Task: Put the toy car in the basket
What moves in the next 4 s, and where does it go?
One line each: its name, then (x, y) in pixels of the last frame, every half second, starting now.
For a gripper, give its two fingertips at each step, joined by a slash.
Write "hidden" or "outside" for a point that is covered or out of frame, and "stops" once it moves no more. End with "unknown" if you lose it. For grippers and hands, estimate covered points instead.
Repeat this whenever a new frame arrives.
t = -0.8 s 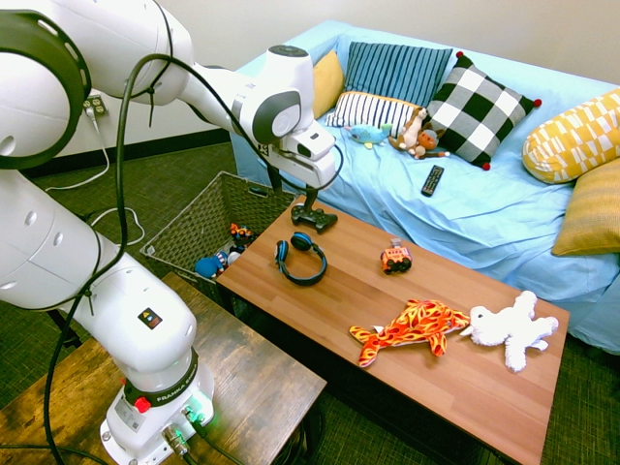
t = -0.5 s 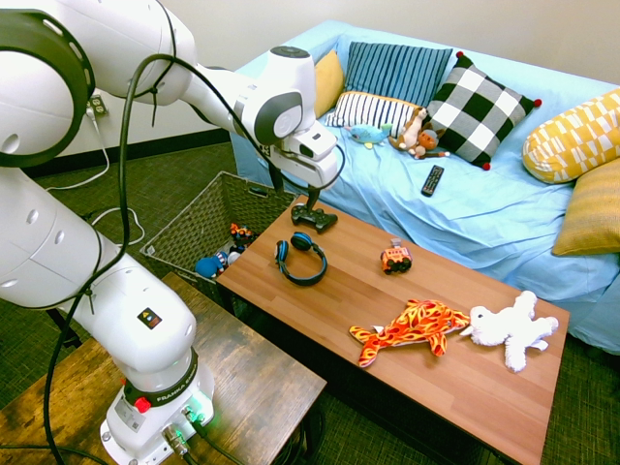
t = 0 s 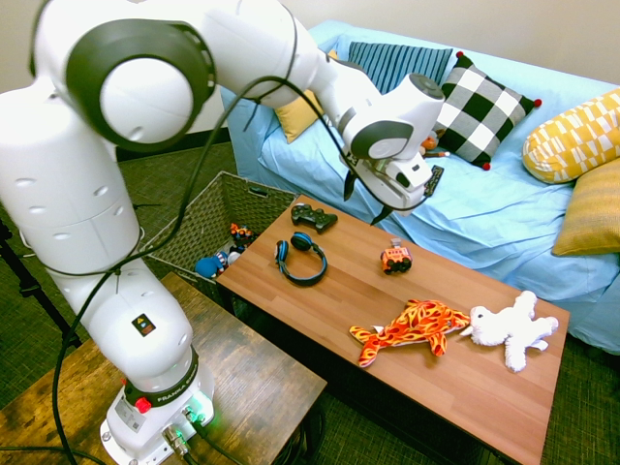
orange toy car: (396, 258) (396, 258) (396, 258) (399, 256) (404, 237) (400, 194) (321, 164) (204, 179) hidden
gripper: (373, 222)/(350, 200) (388, 256)/(374, 234) (406, 265)/(393, 245) (410, 265)/(399, 249) (417, 252)/(407, 238) (417, 203)/(403, 190) (334, 159)/(318, 153) (173, 189)/(161, 186) (187, 176)/(176, 172)

